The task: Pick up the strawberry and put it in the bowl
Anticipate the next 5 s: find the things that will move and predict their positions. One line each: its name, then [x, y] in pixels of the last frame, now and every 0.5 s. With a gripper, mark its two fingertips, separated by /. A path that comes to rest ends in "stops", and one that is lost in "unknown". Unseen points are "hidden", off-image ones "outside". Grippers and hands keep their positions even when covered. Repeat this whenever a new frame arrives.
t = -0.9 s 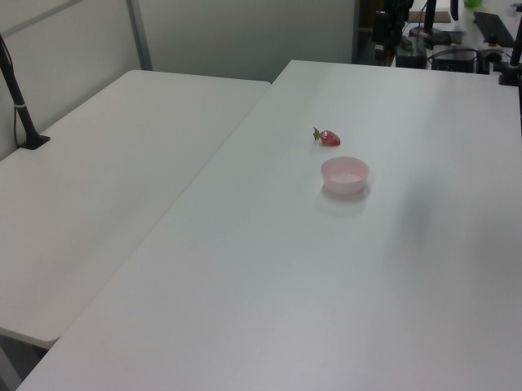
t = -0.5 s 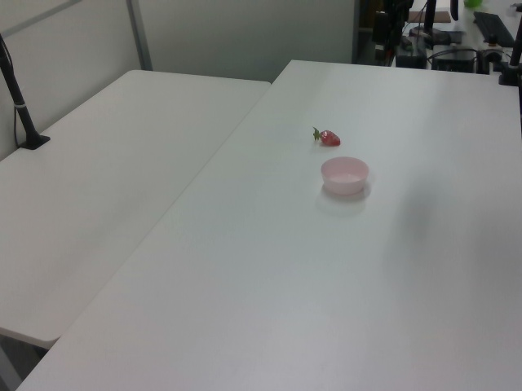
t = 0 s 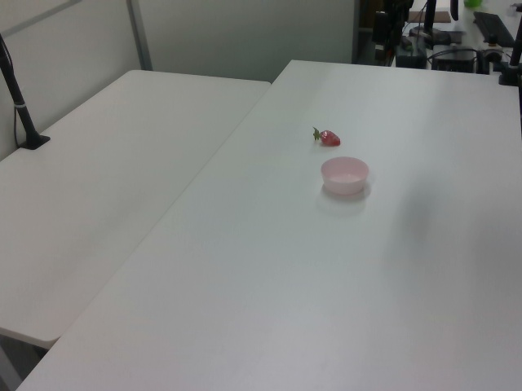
red strawberry: [328, 138] [328, 138] [328, 138] [328, 138] [328, 138] [326, 139] [329, 133] [357, 136] [355, 154] [349, 168] [345, 176]
gripper: [395, 45]/[381, 60] [398, 44]/[391, 59] [371, 77]/[366, 93] [349, 113]/[341, 130] [339, 126]/[328, 143] [330, 139]/[322, 151] [325, 130]/[320, 137] [360, 137]/[358, 144] [360, 159]/[358, 166] [353, 157]/[347, 166] [357, 130]/[345, 146]

